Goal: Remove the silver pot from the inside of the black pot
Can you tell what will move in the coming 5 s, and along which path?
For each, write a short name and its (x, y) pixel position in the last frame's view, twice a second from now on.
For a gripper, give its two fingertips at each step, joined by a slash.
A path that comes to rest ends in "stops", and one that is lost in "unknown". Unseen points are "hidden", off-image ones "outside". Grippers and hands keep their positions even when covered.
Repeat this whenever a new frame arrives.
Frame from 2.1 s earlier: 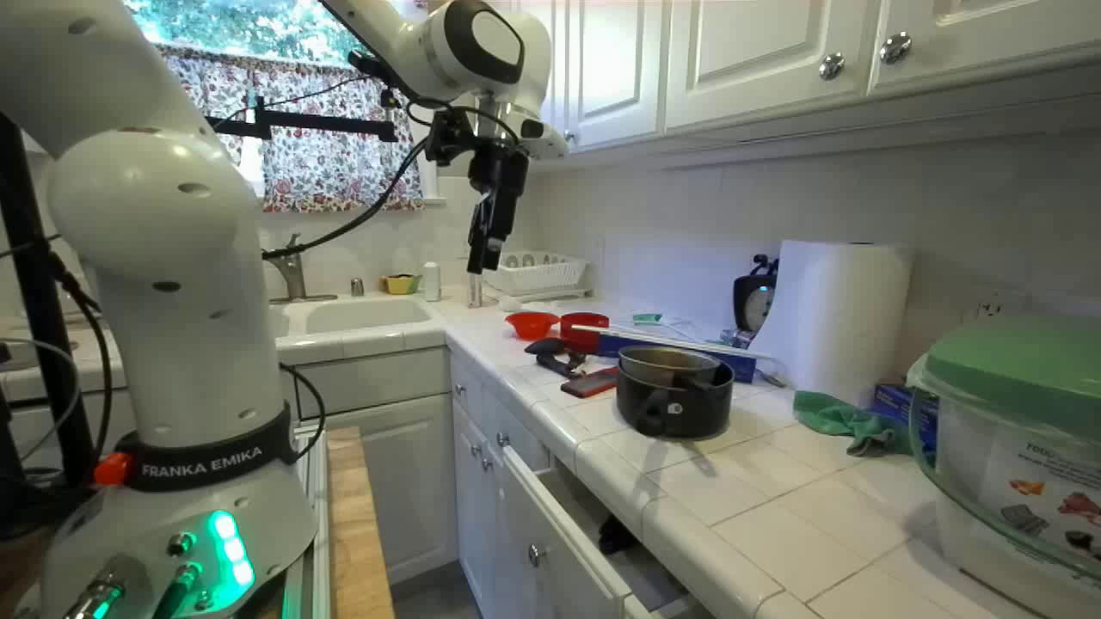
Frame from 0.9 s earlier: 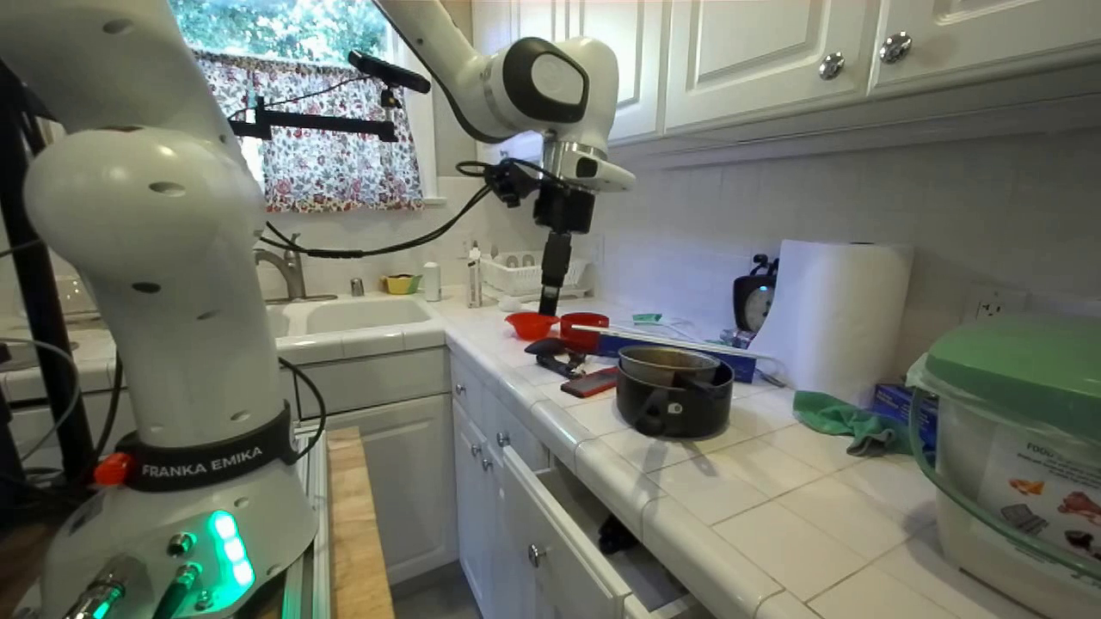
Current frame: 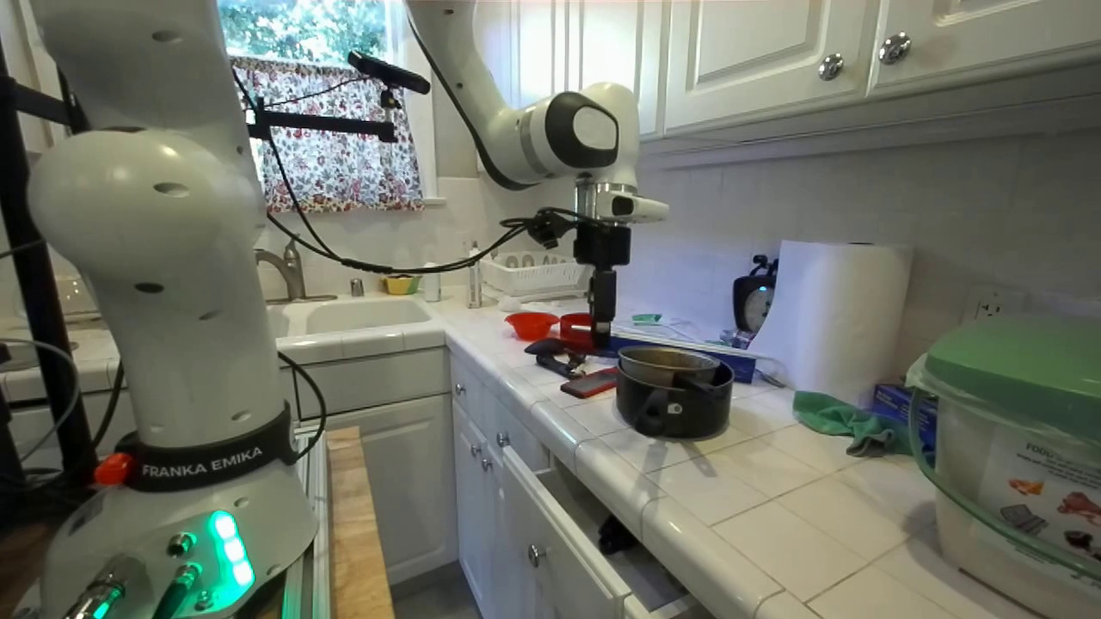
silver pot: (667, 377) (667, 377) (667, 377) (667, 377) (667, 377) (666, 374) (669, 374) (672, 374) (676, 365) (693, 350) (722, 338)
gripper: (603, 349)/(600, 341) (635, 348)/(636, 341) (648, 371)/(648, 356) (652, 379)/(651, 360) (656, 382)/(655, 368) (663, 384)/(662, 379) (668, 376)/(668, 375) (674, 374)/(674, 372) (677, 366)/(677, 365) (688, 342)/(688, 340) (711, 316)/(711, 314)

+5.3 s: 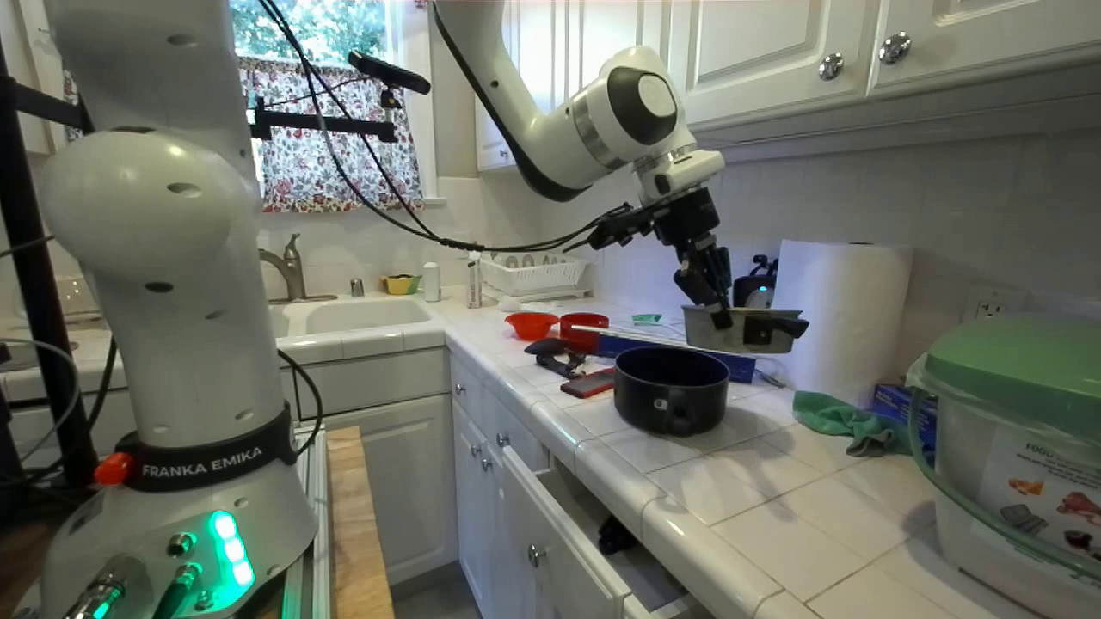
silver pot: (741, 330) (764, 348) (776, 375) (782, 407) (788, 439) (795, 458) (798, 462) (796, 464) (793, 467) stops
gripper: (727, 326)/(728, 324) (737, 344)/(740, 343) (742, 366)/(745, 365) (746, 400)/(749, 399) (749, 427)/(752, 426) (756, 446)/(760, 445) (759, 450)/(762, 449) (757, 451)/(760, 450) (752, 455)/(755, 454) (745, 461)/(749, 460) (719, 477)/(747, 469)

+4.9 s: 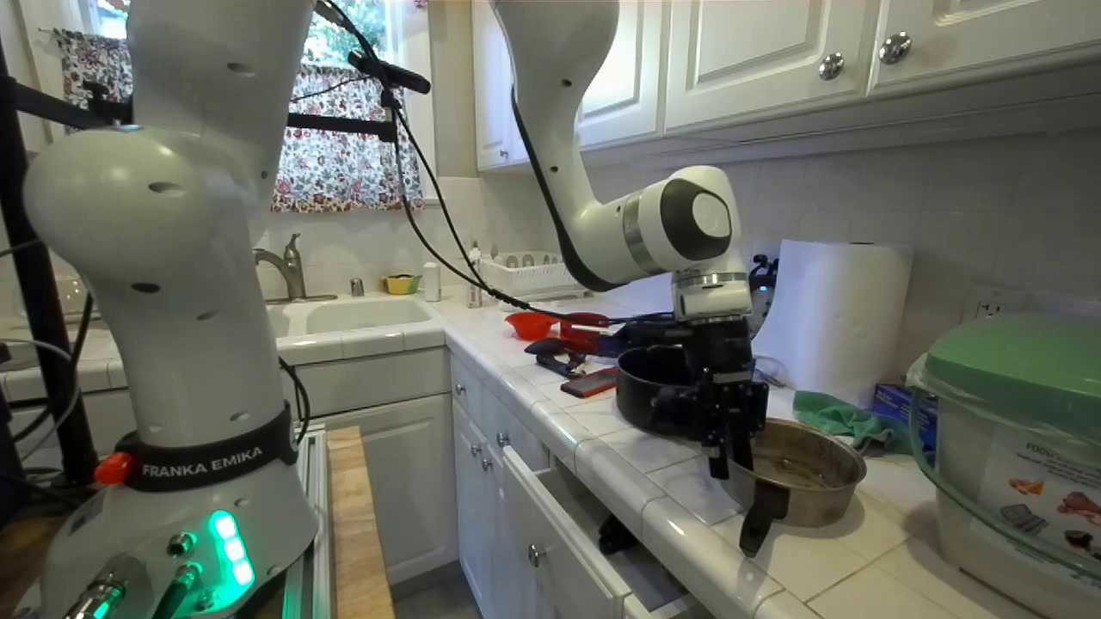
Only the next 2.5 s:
gripper: (724, 476)/(745, 470) (713, 465)/(759, 451) (727, 410)/(764, 393) (726, 349)/(734, 337) (708, 295)/(696, 286) (678, 269)/(664, 265)

